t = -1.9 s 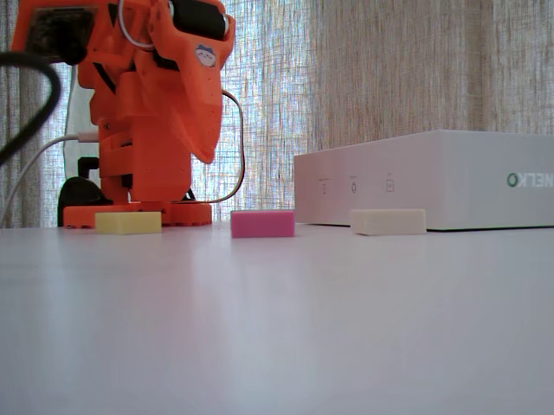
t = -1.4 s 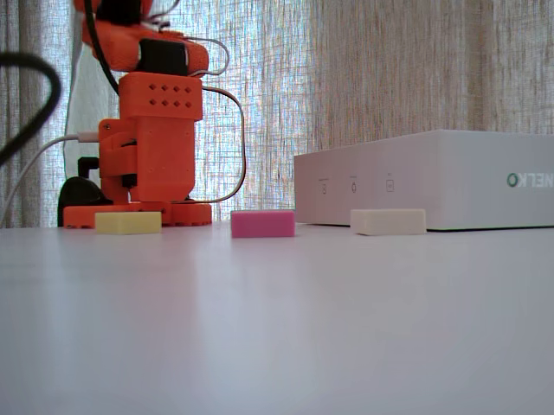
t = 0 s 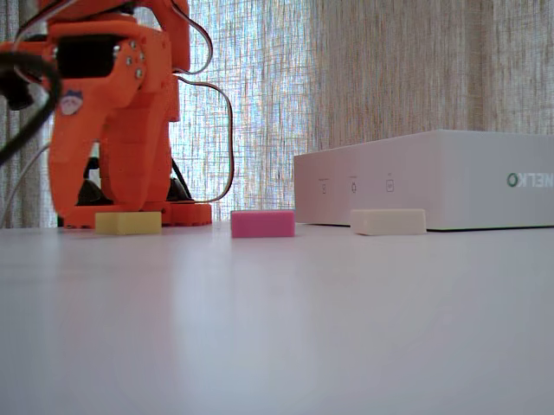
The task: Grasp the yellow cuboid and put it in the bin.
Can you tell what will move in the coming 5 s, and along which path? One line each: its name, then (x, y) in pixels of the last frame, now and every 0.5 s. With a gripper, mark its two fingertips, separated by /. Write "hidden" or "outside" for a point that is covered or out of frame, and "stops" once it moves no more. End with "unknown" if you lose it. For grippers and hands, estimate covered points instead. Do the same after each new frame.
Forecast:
yellow cuboid: (128, 223) (132, 218) (137, 213) (152, 208) (149, 221) (145, 222) (122, 223) (109, 223) (101, 223) stops
orange robot gripper: (64, 217)/(132, 220) (72, 219)/(135, 219) (80, 220)/(139, 218) (128, 188)/(157, 202) (138, 222)/(161, 218) (151, 233)/(164, 226) (121, 230)/(151, 226) (66, 208)/(137, 228) (37, 187)/(140, 231) (53, 213)/(150, 230) (68, 238)/(159, 228)

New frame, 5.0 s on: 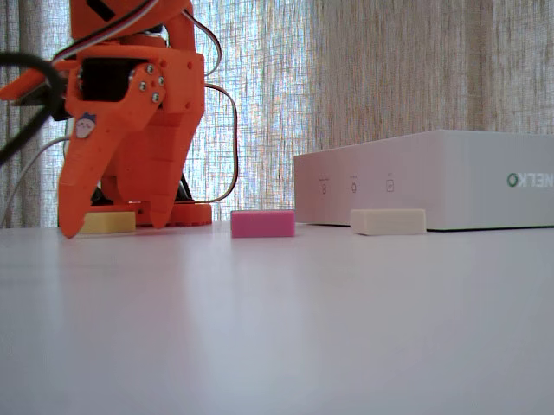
yellow cuboid: (101, 223) (101, 223) (101, 223) (84, 223) (56, 224) (28, 225) (5, 225) (0, 226) hidden hidden (428, 16)
orange robot gripper: (68, 238)/(159, 228) (85, 236)/(163, 217) (86, 235)/(163, 212) (66, 232)/(141, 216) (38, 227)/(104, 223) (11, 222)/(67, 231) (0, 227)/(30, 234) (0, 229)/(10, 234) outside outside (452, 6)/(413, 35)

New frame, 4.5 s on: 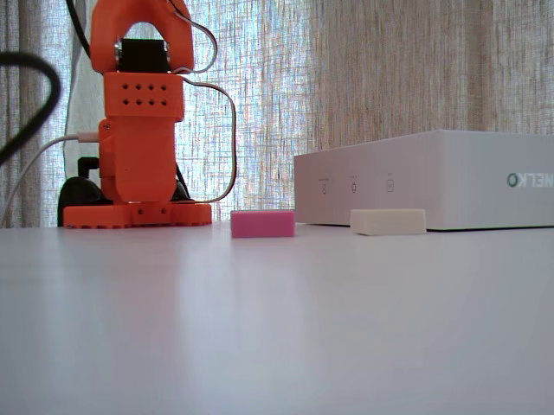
orange robot gripper: outside (452, 6)/(413, 35) outside outside outside outside (191, 167)/(184, 163) stops

